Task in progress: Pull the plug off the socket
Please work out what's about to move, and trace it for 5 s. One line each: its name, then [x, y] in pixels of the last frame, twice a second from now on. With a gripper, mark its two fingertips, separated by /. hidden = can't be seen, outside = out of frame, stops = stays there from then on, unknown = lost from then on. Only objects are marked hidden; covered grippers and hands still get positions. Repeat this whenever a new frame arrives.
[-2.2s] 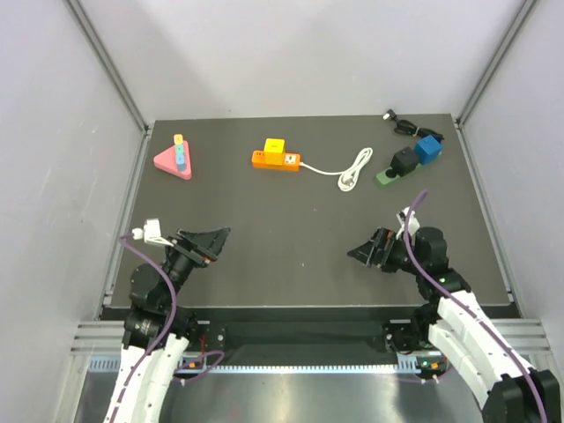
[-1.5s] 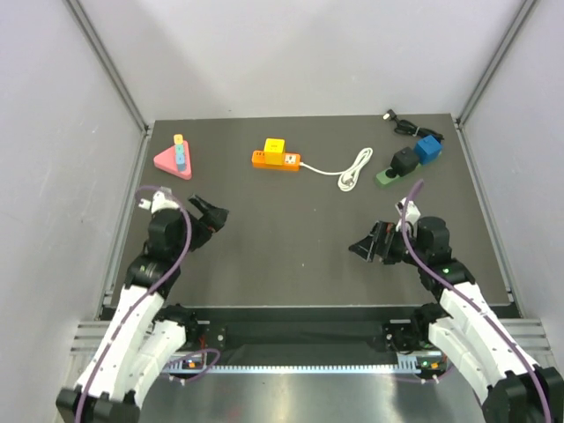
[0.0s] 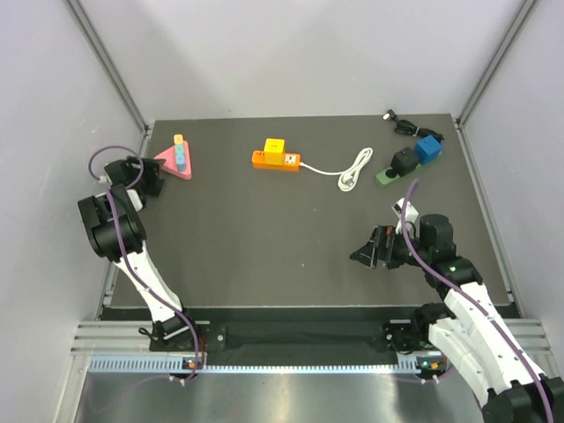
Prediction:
pink triangular socket: [175, 161] [178, 159] [181, 156] [180, 160] [195, 189] [227, 220] [238, 231] stops
light blue plug: [181, 161] [180, 160] [182, 158] [184, 162] [206, 190] [240, 223] [249, 235] stops
teal plug: [179, 151] [182, 149] [184, 148] [185, 151] [203, 179] [237, 211] [246, 222] stops
small yellow plug: [178, 141] [183, 139] [187, 137] [186, 141] [200, 169] [234, 199] [242, 209] stops
robot's left gripper: [163, 179]/[164, 160] [166, 162]/[168, 148] [174, 171]/[177, 155] [175, 171]/[177, 162] [190, 202]/[193, 195] [228, 236]/[232, 231] [232, 249]/[239, 240] [226, 258]/[236, 244] [216, 256]/[226, 239] [224, 254]/[231, 241] [226, 250]/[233, 238]
robot's right gripper: [352, 255]/[371, 253] [353, 245]/[374, 244] [355, 246]/[376, 245] [356, 244]/[377, 243] [353, 246]/[374, 246] [323, 256]/[344, 252] [284, 258]/[310, 253] [282, 255]/[309, 251] [274, 255]/[299, 247] [255, 245]/[281, 237] [244, 239]/[269, 234]

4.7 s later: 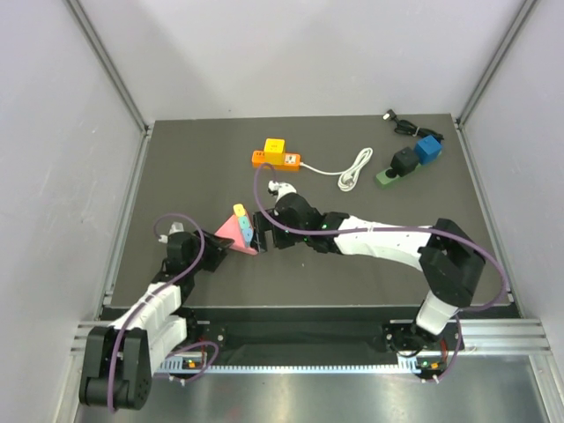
robot's left gripper: [226, 252]/[232, 241] [228, 247]/[232, 239] [228, 246]/[232, 239] [228, 244]/[231, 238] [227, 241]/[228, 237] [228, 252]/[236, 238] [227, 249]/[234, 235] [231, 239]/[236, 229] [230, 237]/[234, 230] stops
robot's right gripper: [252, 244]/[278, 237] [242, 235]/[265, 231] [238, 236]/[258, 232] [245, 240]/[258, 237] [242, 240]/[253, 238] [244, 239]/[251, 238] [245, 239]/[252, 238] [244, 240]/[251, 239] [239, 238]/[253, 237] [241, 239]/[250, 239] [241, 239]/[248, 238]

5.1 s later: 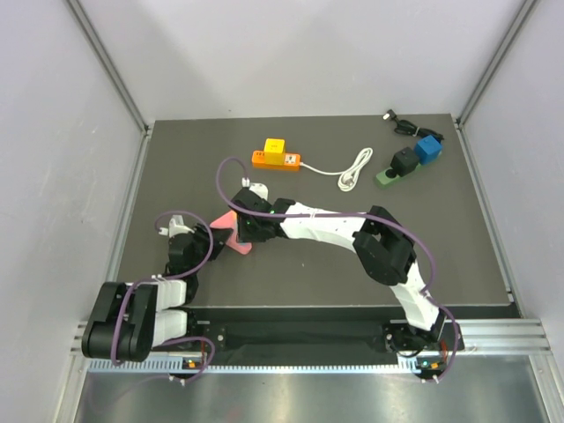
light blue plug: [246, 236] [249, 236] [256, 232] [269, 225] [300, 253] [298, 270] [295, 287] stops
robot's right gripper: [241, 238]/[248, 238] [245, 236]/[252, 237] [250, 235]/[257, 236] [266, 224]/[273, 224] [298, 250]/[304, 250] [299, 282]/[303, 280] [294, 291]/[298, 288] [288, 291]/[298, 281] [270, 227]/[295, 216] [235, 217]/[261, 211] [230, 219]/[250, 216]

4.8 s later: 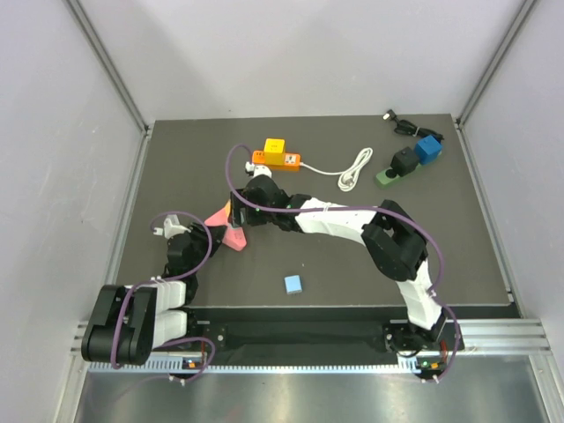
teal plug: [236, 219] [236, 219] [236, 219] [237, 220] [241, 220] [245, 218] [283, 222] [316, 260] [320, 289] [312, 291] [309, 288]
robot's right gripper: [230, 220]/[253, 216] [230, 220]/[243, 218] [231, 222]/[240, 221] [233, 221]/[240, 221] [244, 223]/[251, 223] [240, 213]/[247, 214] [265, 218]/[271, 217] [308, 261]/[312, 259] [316, 288]/[320, 286] [309, 292]/[312, 290] [307, 290]/[310, 288]

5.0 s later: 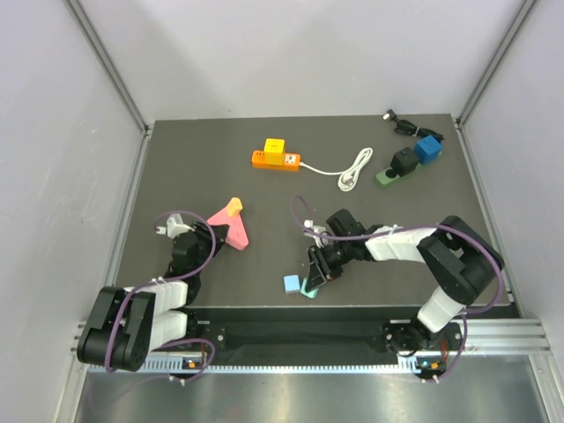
robot's right gripper: [307, 289]/[310, 288] [304, 288]/[312, 285] [302, 265]/[314, 258] [272, 218]/[288, 214] [237, 204]/[254, 202] [233, 209]/[250, 208] [230, 210]/[237, 209] [230, 209]/[236, 209] [232, 208]/[238, 208] stops

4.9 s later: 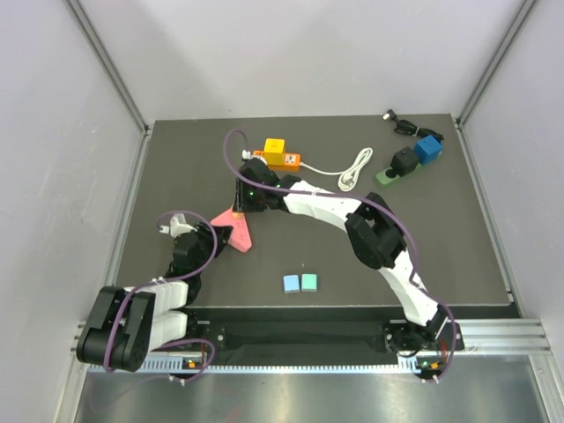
pink triangular socket: [234, 228] [231, 226] [230, 226] [230, 226] [230, 226] [230, 226] [230, 226] [230, 226] [230, 225] [229, 224] [217, 208]
small yellow plug: [239, 208] [246, 193] [300, 243] [331, 285] [328, 293] [327, 291] [328, 285] [328, 284] [326, 280] stops
robot's left gripper: [225, 233]/[230, 228] [223, 232]/[227, 227] [223, 232]/[227, 227] [223, 232]/[227, 227] [223, 232]/[227, 227] [223, 232]/[227, 227] [223, 232]/[227, 226] [223, 232]/[227, 226] [223, 231]/[227, 226] [222, 229]/[227, 223] [210, 212]/[215, 205]
robot's right gripper: [236, 209]/[243, 209] [243, 190]/[250, 190] [301, 245]/[306, 243] [330, 287]/[335, 286] [326, 295]/[331, 295] [324, 289]/[328, 289] [326, 287]/[332, 286] [323, 283]/[332, 282] [324, 275]/[334, 272] [326, 252]/[339, 248] [327, 261]/[340, 254]

